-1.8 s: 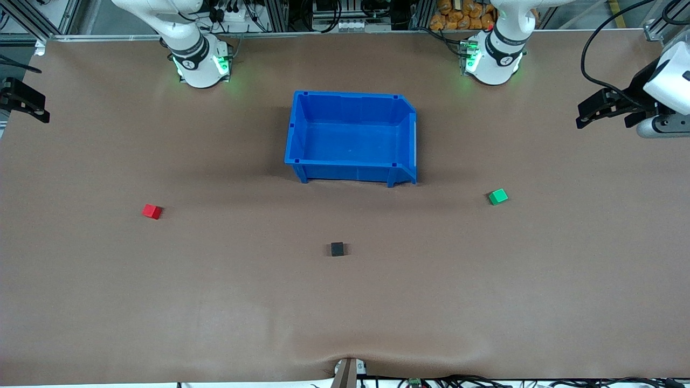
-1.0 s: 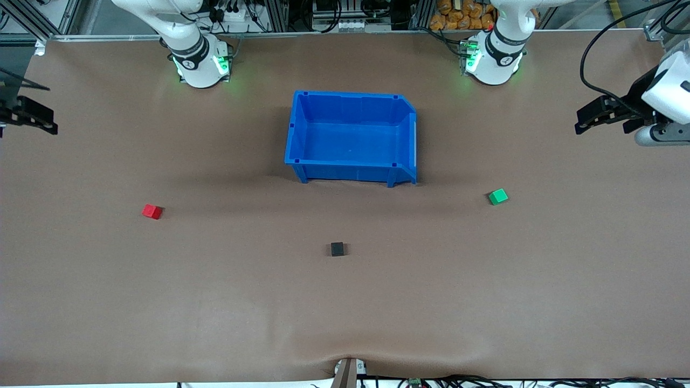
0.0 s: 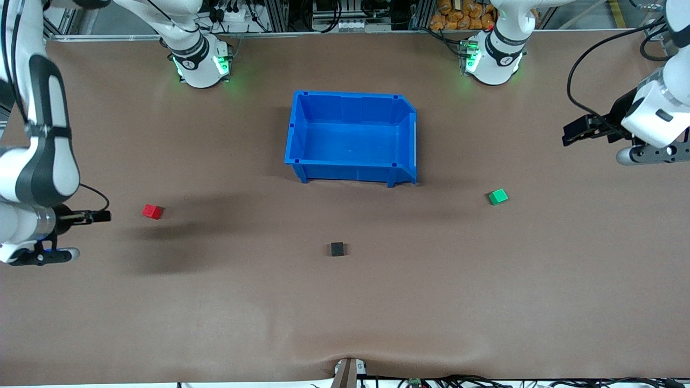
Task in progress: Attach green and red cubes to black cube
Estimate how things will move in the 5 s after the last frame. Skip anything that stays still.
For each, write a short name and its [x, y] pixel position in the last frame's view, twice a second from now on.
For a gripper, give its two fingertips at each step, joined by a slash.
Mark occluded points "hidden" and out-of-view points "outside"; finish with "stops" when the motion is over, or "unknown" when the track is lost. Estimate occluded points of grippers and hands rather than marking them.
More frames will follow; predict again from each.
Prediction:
red cube: [152, 211] [152, 211] [152, 211] [152, 211] [178, 223] [235, 233] [274, 241] [303, 250] [321, 253] [331, 252] [340, 250]
black cube: [337, 249] [337, 249] [337, 249] [337, 249] [337, 249] [337, 249] [337, 249] [337, 249] [341, 250] [347, 250] [353, 250]
green cube: [497, 196] [497, 196] [497, 196] [497, 196] [497, 196] [497, 196] [497, 196] [497, 196] [486, 198] [469, 201] [449, 207]
robot's left gripper: [568, 144]/[610, 141] [548, 170]/[584, 163] [528, 184]/[559, 174] [511, 195]/[537, 182] [500, 202]/[523, 189] [497, 204]/[519, 191] [495, 206]/[514, 193] [496, 205]/[508, 197] [496, 205]/[504, 199] [477, 207]/[484, 199] [449, 213]/[453, 203]
robot's right gripper: [72, 218]/[107, 215] [116, 222]/[141, 229] [137, 215]/[156, 222] [143, 213]/[152, 217] [159, 223]/[167, 230] [233, 230]/[239, 240] [277, 240]/[280, 252] [306, 250]/[307, 262] [315, 244]/[316, 256] [323, 245]/[323, 257] [340, 242]/[340, 255]

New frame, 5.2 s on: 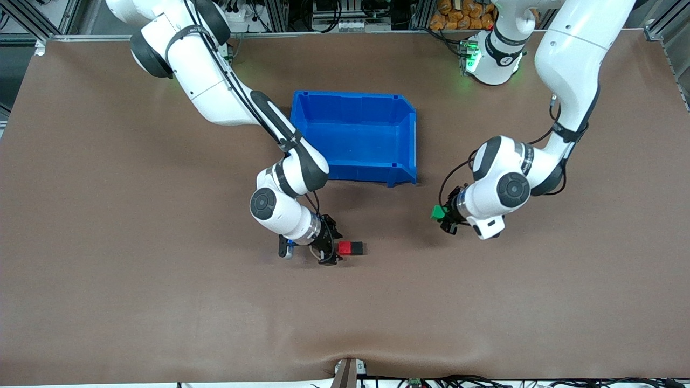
red cube: [344, 248] [344, 248] [344, 248] [344, 248] [344, 248] [344, 248] [344, 248] [347, 247] [345, 242] [344, 236] [343, 232]
black cube: [357, 248] [357, 248] [357, 248] [357, 248] [357, 248] [357, 248] [357, 248] [359, 247] [357, 242] [356, 236] [355, 232]
green cube: [439, 212] [407, 221] [390, 230] [392, 247] [387, 252] [376, 251] [372, 249] [370, 246] [368, 241] [367, 236] [367, 232]
robot's left gripper: [441, 219]/[444, 208] [411, 229]/[411, 217] [395, 236]/[395, 224] [396, 254]/[396, 241] [393, 257]/[393, 245] [379, 255]/[378, 243] [376, 256]/[375, 244] [375, 251]/[374, 239] [374, 242]/[373, 230] [370, 238]/[370, 223] [380, 241]/[386, 211]
robot's right gripper: [340, 238]/[341, 258] [290, 237]/[293, 268] [195, 225]/[203, 262] [113, 179]/[137, 208] [21, 136]/[63, 147] [24, 131]/[65, 138] outside/[43, 128] outside/[26, 121] stops

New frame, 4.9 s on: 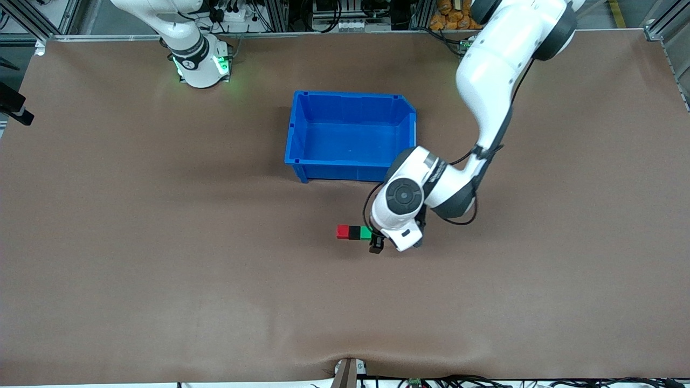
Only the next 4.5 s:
robot's left gripper: [374, 242]/[378, 213] [429, 233]/[447, 202] [517, 207]/[545, 180] [571, 170]/[609, 153] [598, 139]/[642, 130] [595, 125]/[641, 119] [593, 121]/[639, 118] [597, 120]/[644, 116] stops

